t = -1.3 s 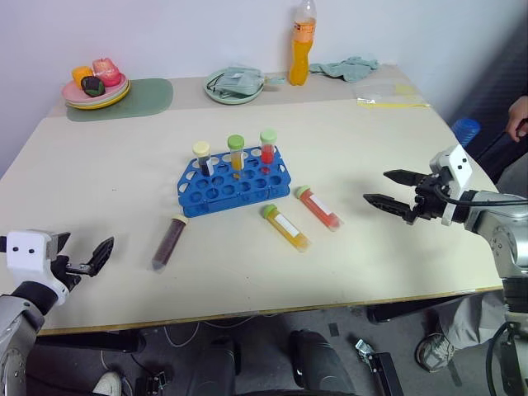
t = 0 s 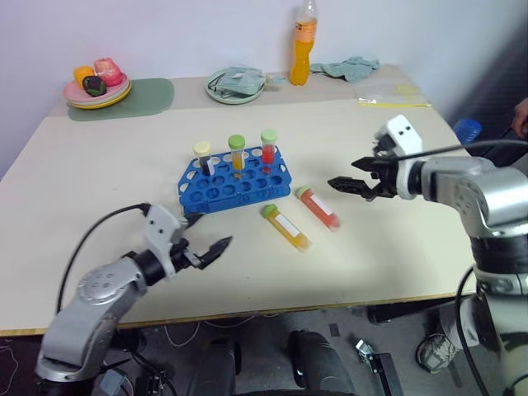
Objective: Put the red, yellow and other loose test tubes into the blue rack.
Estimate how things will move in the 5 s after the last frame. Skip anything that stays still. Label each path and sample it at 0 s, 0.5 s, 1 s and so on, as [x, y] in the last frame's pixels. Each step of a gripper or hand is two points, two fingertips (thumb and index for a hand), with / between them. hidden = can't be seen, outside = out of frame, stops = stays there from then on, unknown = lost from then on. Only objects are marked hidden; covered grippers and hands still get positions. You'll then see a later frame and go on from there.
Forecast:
red test tube with green cap: [319, 208] [322, 208] [322, 208] [307, 183] [280, 154] [276, 151] [277, 154] [278, 156] [279, 161] [281, 170] [277, 172]
left gripper: [205, 213]/[233, 236] [226, 225]/[252, 251] [231, 223]/[258, 250] [223, 219]/[252, 243] [215, 205]/[245, 225] [213, 203]/[243, 222] [213, 205]/[243, 224] [212, 206]/[243, 225] [214, 207]/[245, 227] [214, 210]/[244, 230] [222, 225]/[249, 248]
right gripper: [328, 182]/[351, 164] [309, 202]/[332, 182] [312, 203]/[317, 191] [298, 181]/[308, 172] [273, 148]/[288, 144] [269, 143]/[284, 140] [270, 146]/[285, 142] [271, 148]/[286, 144] [272, 155]/[286, 151] [284, 171]/[308, 157] [275, 211]/[299, 192]

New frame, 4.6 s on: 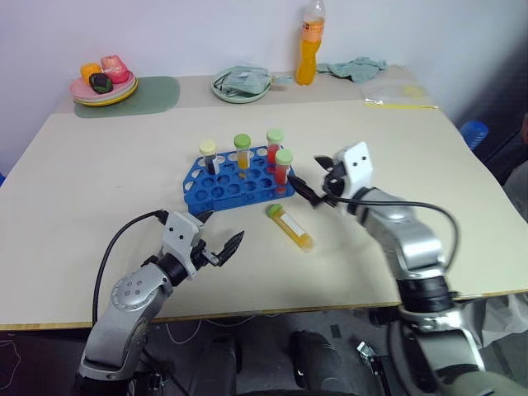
yellow test tube with green cap: [291, 228] [286, 228] [279, 224] [251, 199] [228, 157] [231, 161] [235, 168] [239, 178] [242, 179] [242, 179] [250, 178]
dark test tube with cream cap: hidden [166, 245] [166, 245] [166, 245] [167, 245] hidden hidden [166, 245] [167, 244] [136, 217] [191, 167]
left gripper: [214, 210]/[244, 230] [224, 228]/[250, 253] [222, 239]/[248, 264] [214, 233]/[242, 256] [201, 219]/[232, 238] [203, 217]/[235, 235] [196, 215]/[227, 232] [156, 208]/[185, 226] [165, 228]/[180, 239] [137, 208]/[149, 215] [183, 159]/[200, 165]
right gripper: [287, 175]/[314, 158] [272, 220]/[295, 201] [270, 224]/[281, 211] [244, 203]/[257, 191] [219, 158]/[234, 149] [223, 161]/[237, 154] [228, 172]/[242, 162] [234, 201]/[251, 170] [236, 243]/[243, 200] [234, 252]/[240, 208] [231, 229]/[246, 197]
human hand: [526, 139]/[526, 145] [519, 128]/[511, 131] [515, 122]/[507, 126] [512, 117]/[503, 121] outside outside outside outside outside outside outside

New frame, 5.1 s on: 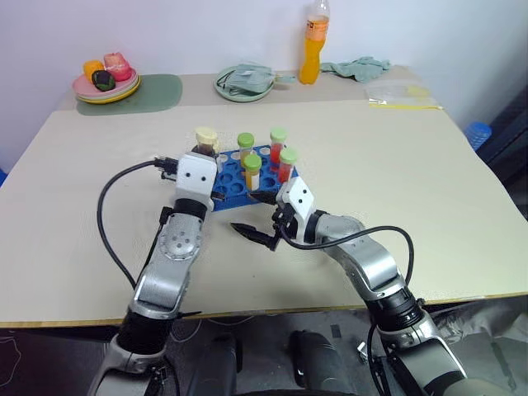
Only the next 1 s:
dark test tube with cream cap: [207, 157] [218, 166] [219, 168]
left gripper: [197, 148]/[214, 153] [210, 158]/[225, 163] [210, 163]/[229, 166]

